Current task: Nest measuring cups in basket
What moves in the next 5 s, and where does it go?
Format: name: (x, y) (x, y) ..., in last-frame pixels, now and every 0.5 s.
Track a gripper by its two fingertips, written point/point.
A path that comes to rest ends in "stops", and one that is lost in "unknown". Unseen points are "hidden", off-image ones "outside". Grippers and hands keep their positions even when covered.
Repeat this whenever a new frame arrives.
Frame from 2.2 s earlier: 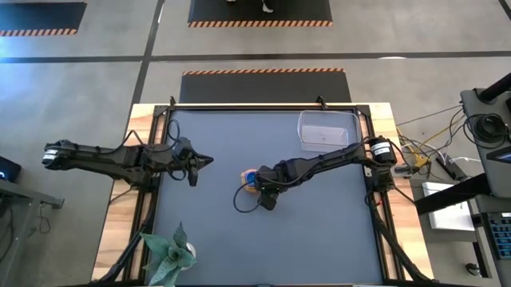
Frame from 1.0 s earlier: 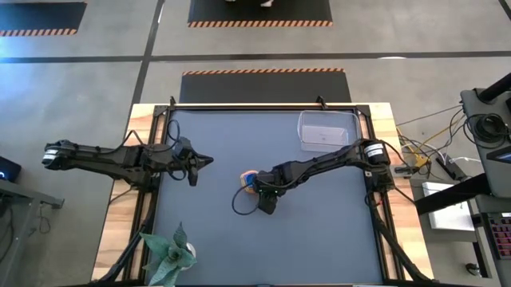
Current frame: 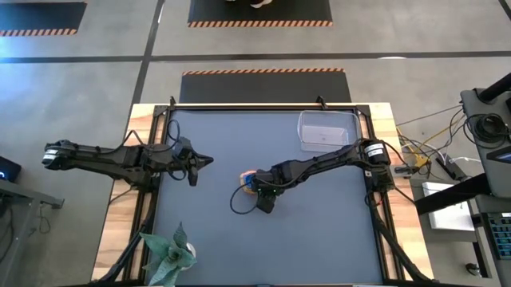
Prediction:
nested stack of colorful measuring cups: (255, 181) (254, 180) (252, 177) (255, 162) (273, 134) (303, 115) (318, 122) (320, 130) (320, 134) stops
robot's left gripper: (213, 159)/(213, 159) (213, 159)/(213, 159) (213, 159)/(213, 159) (213, 159)/(213, 159) (213, 159)/(213, 159) (213, 158)/(213, 158) (213, 158)/(213, 158) (212, 158)/(212, 158) (212, 158)/(212, 158) (212, 158)/(212, 158) (198, 141)/(198, 141)
robot's right gripper: (264, 195)/(267, 189) (265, 195)/(267, 190) (263, 190)/(266, 185) (262, 177)/(264, 173) (279, 144)/(282, 140) (311, 127)/(314, 122) (326, 133)/(329, 129) (327, 138)/(330, 134) (327, 144)/(331, 137) (325, 126)/(331, 118) (327, 100)/(333, 95)

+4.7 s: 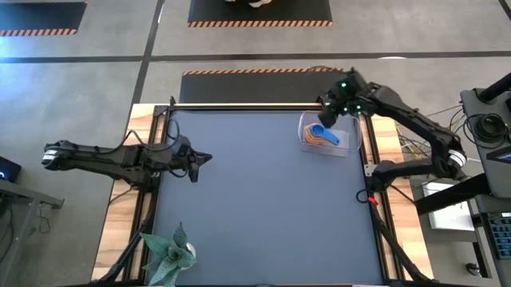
robot's left gripper: (212, 156)/(212, 156) (179, 128)/(179, 128) (155, 124)/(155, 124) (176, 138)/(176, 138) (193, 147)/(193, 147) (192, 146)/(192, 146) (193, 147)/(193, 147) (195, 149)/(195, 149) stops
robot's right gripper: (322, 112)/(329, 106) (331, 103)/(336, 99) (350, 108)/(351, 107) (376, 113)/(376, 113) (365, 125)/(365, 125) (363, 126)/(363, 126) (358, 124)/(358, 124) (338, 130)/(338, 130) (334, 133)/(334, 133) (338, 129)/(338, 129) (334, 136)/(334, 136)

